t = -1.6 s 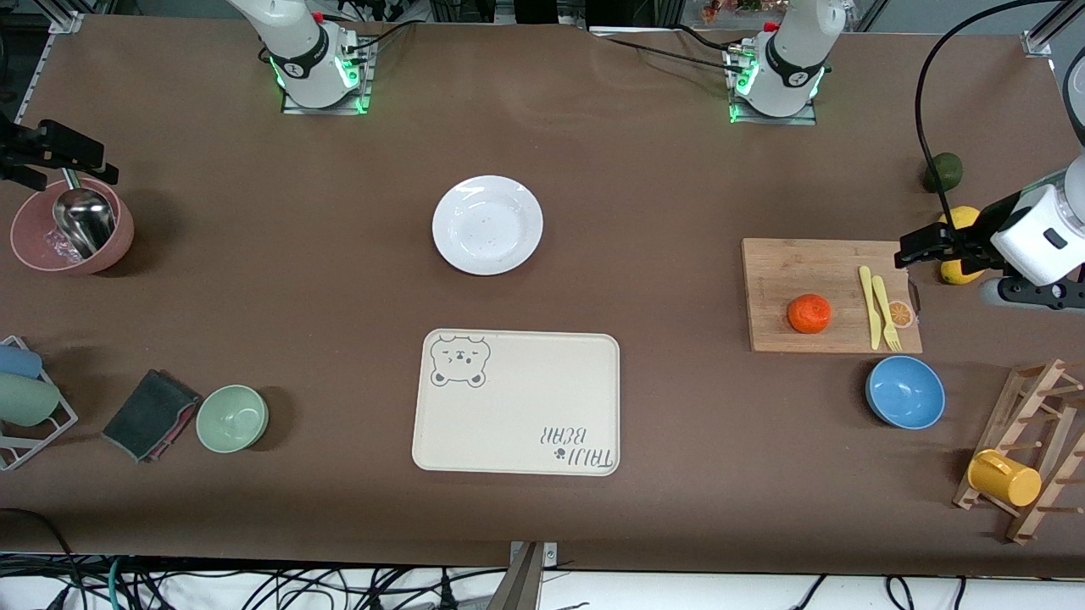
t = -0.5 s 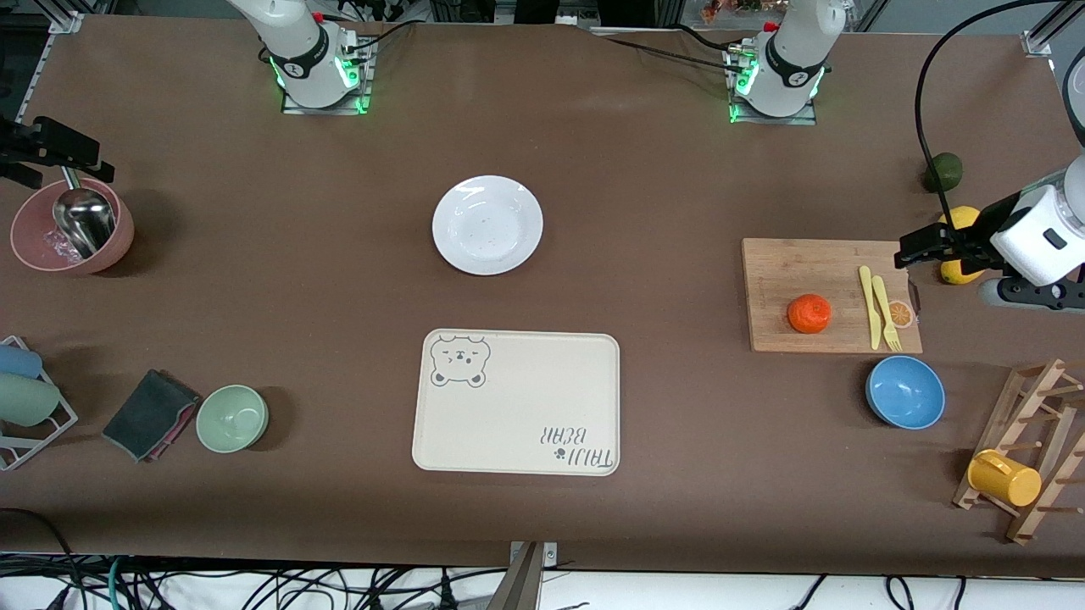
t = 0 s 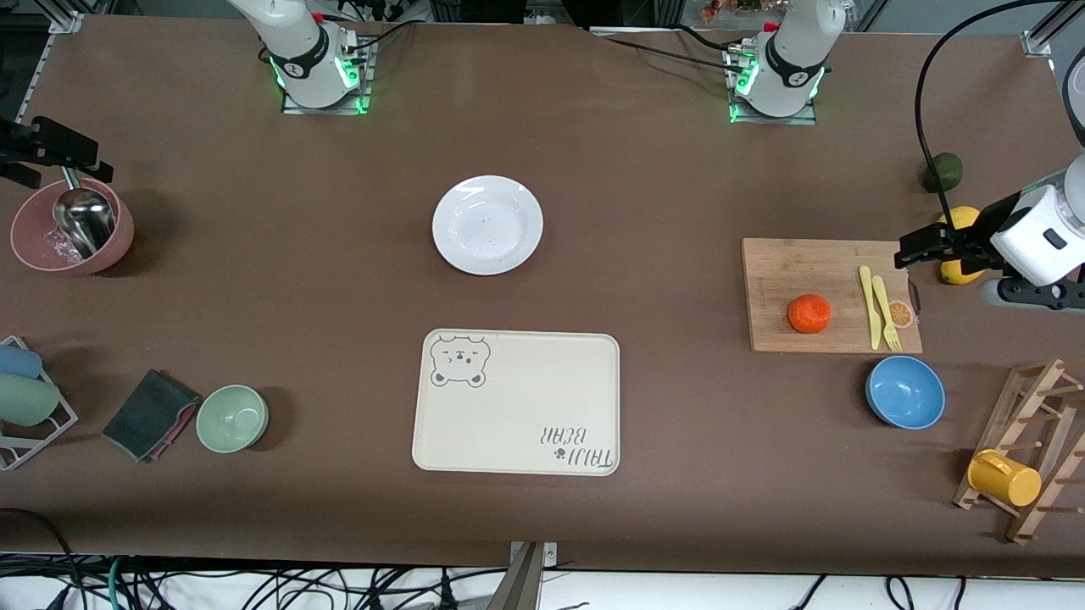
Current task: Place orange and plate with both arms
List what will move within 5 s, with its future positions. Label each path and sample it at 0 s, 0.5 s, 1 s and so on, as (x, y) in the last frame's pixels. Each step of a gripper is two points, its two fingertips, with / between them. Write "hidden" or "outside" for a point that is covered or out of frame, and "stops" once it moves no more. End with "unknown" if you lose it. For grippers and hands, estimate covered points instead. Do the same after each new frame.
robot's left gripper: (898, 262)/(959, 267) (898, 262)/(958, 268) (897, 263)/(957, 269) (892, 265)/(952, 271) (843, 300)/(897, 306) (803, 329)/(851, 335) (788, 324)/(834, 332) (783, 306)/(827, 313) (781, 299)/(815, 305) (743, 293)/(770, 295) (607, 255)/(633, 251)

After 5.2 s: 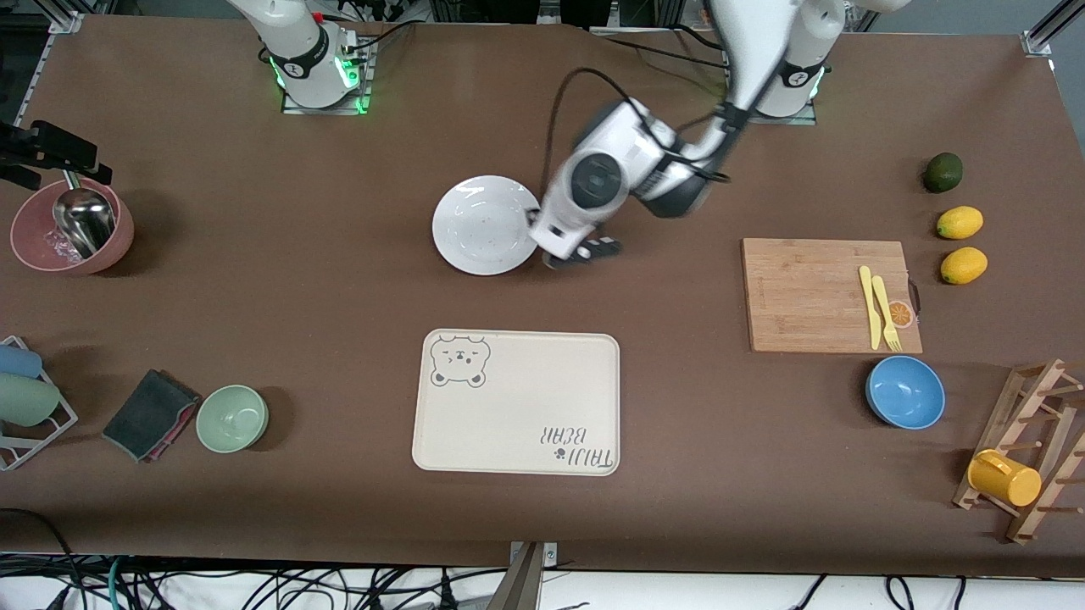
robot's left gripper: (548, 219)/(574, 214) (470, 189)/(493, 187) (465, 206)/(494, 201) (480, 234)/(523, 225) (616, 266)/(665, 264) (767, 298)/(818, 301) (826, 313)/(880, 313) (885, 311)/(946, 319) (896, 250)/(963, 260) (909, 222)/(977, 233) (915, 222)/(982, 234)
robot's right gripper: (41, 183)/(106, 178) (44, 186)/(109, 181) (33, 190)/(100, 186) (24, 190)/(90, 188) (52, 196)/(115, 189) (39, 196)/(106, 186) (117, 210)/(176, 196) (115, 214)/(175, 202) (219, 248)/(260, 240) (319, 258)/(347, 248) (375, 259)/(399, 248)

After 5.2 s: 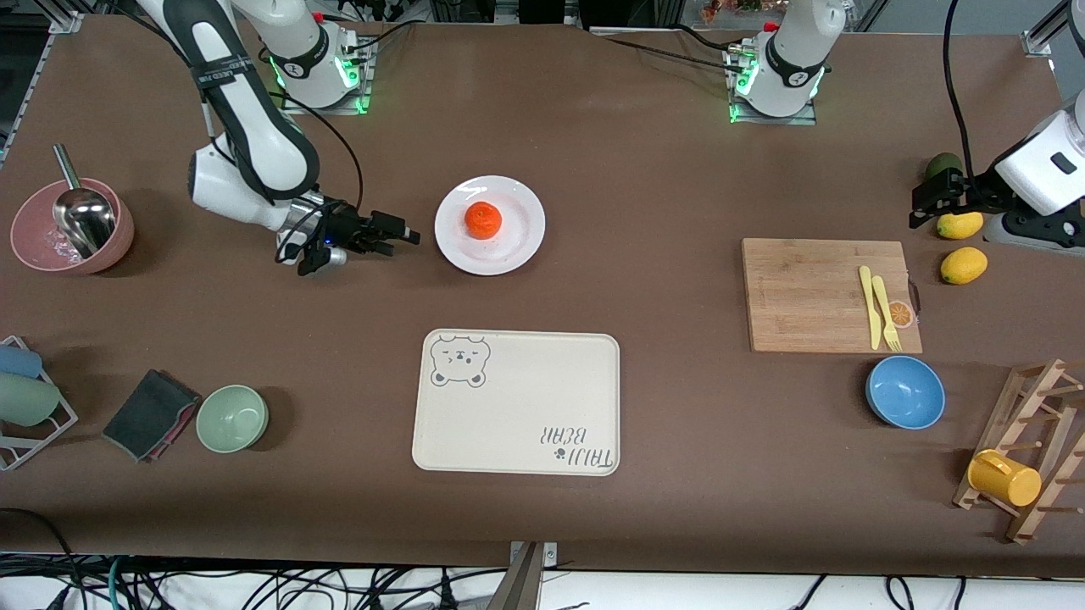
orange: (483, 220) (483, 220) (483, 220) (483, 220) (483, 220) (483, 220) (483, 220) (485, 223) (487, 226) (489, 248) (483, 300)
white plate: (490, 225) (490, 225) (490, 225) (490, 225) (490, 225) (490, 225) (490, 226) (492, 228) (494, 231) (495, 254) (488, 307)
robot's left gripper: (913, 222)/(981, 235) (903, 223)/(970, 236) (902, 224)/(969, 237) (901, 225)/(967, 239) stops
robot's right gripper: (394, 251)/(418, 240) (409, 238)/(431, 227) (421, 232)/(444, 222) (428, 230)/(449, 221) (432, 230)/(449, 222) (437, 228)/(448, 223) (440, 227)/(450, 222) (443, 226)/(447, 224) (446, 225)/(447, 224) (450, 243)/(451, 243) (432, 290)/(433, 289)

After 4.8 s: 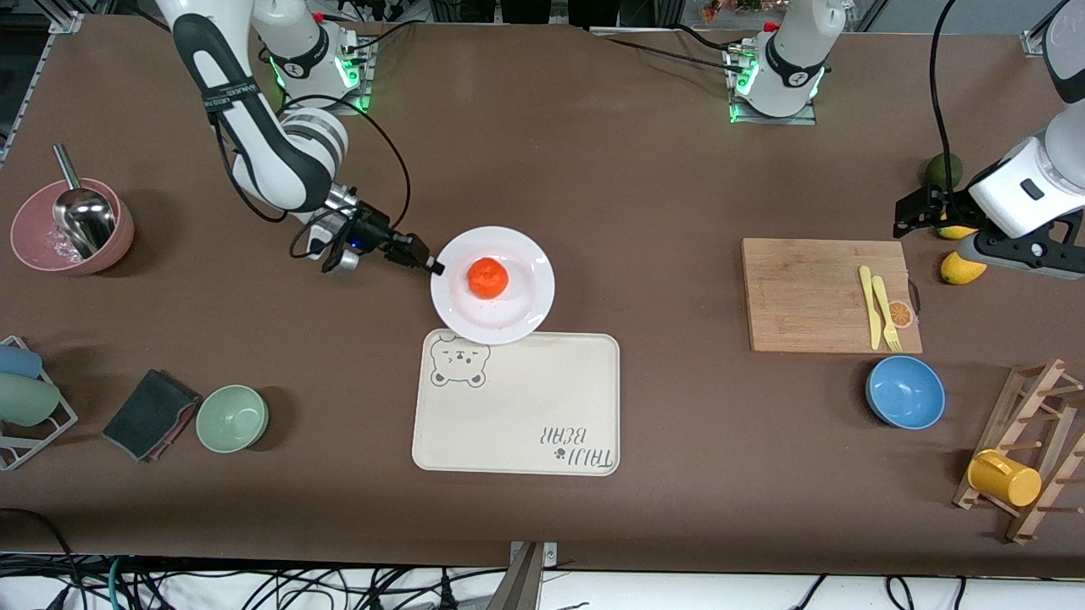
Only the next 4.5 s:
orange: (487, 278) (478, 339) (485, 364) (490, 385) stops
white plate: (492, 285) (483, 346) (488, 372) (493, 393) stops
robot's right gripper: (442, 271)/(443, 271) (431, 335)/(432, 335) (439, 375)/(440, 375) (438, 375)/(441, 375) (398, 388)/(417, 381) (336, 344)/(365, 324) (205, 265)/(241, 236) (88, 203)/(146, 182) (68, 181)/(139, 170) (75, 191)/(144, 180)

